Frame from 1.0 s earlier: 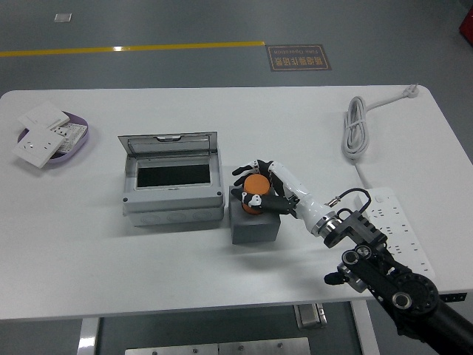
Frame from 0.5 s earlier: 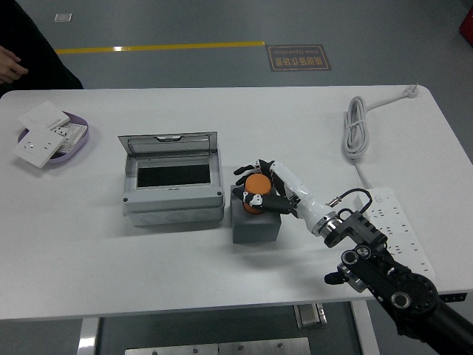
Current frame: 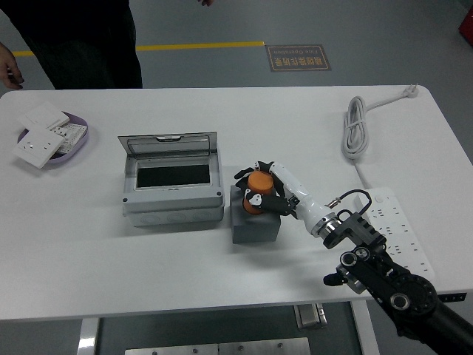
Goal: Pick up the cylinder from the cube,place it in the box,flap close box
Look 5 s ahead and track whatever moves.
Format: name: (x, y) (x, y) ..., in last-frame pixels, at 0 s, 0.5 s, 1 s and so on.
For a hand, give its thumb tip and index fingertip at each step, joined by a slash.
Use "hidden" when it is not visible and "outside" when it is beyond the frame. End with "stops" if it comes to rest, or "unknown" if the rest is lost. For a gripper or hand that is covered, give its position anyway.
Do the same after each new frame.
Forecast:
orange cylinder: (257, 192) (257, 192) (242, 176) (215, 170) (192, 174) (192, 168) (196, 166) (195, 167) (167, 185) (160, 186) (163, 185)
white and black robot hand: (243, 188)/(235, 177) (243, 188)/(234, 178) (223, 179)/(215, 169) (195, 180)/(186, 166) (170, 186)/(161, 171) (174, 183)/(163, 167) (180, 180)/(168, 164) (178, 182)/(163, 163) (164, 195)/(152, 165) (178, 139)/(171, 106) (200, 123)/(198, 93)
human hand on the left: (23, 81)/(21, 88) (82, 86)/(69, 90) outside (112, 72)/(110, 77) (108, 75)/(107, 80) (159, 116)/(151, 137) (147, 102)/(137, 112) (120, 89)/(106, 109) (125, 89)/(111, 112) stops
human hand on the right: (199, 1)/(203, 4) (157, 85)/(163, 99) (158, 120)/(158, 134) (161, 135)/(158, 149) (163, 135)/(160, 149) (163, 135)/(158, 150) (164, 132)/(163, 149) stops

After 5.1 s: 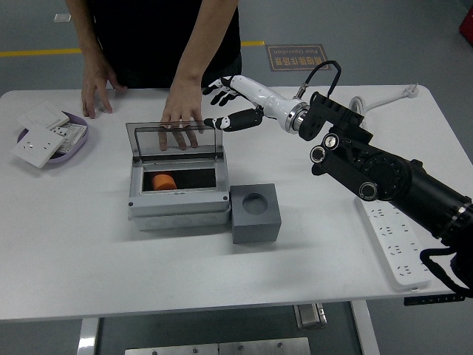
tinted transparent box lid: (176, 139) (176, 140) (175, 150) (176, 158) (178, 171) stops
white and black robot hand: (205, 121)/(203, 92) (192, 139)/(190, 110) (186, 157)/(180, 128) (180, 174)/(173, 145) (180, 185)/(172, 155) (203, 166)/(197, 137) (248, 129)/(248, 101) (256, 137)/(259, 111) (262, 146)/(265, 123) (263, 148)/(266, 127) (276, 140)/(279, 120)
human hand on the left: (126, 89)/(111, 112) (126, 89)/(111, 112) (126, 89)/(111, 112) (126, 89)/(112, 112) (106, 69)/(96, 89) (75, 40)/(71, 55) outside outside outside outside outside
human hand on the right: (164, 132)/(163, 149) (161, 132)/(163, 150) (159, 134)/(164, 146) (157, 135)/(164, 148) (156, 124)/(164, 141) (154, 107)/(163, 127) outside outside outside outside outside

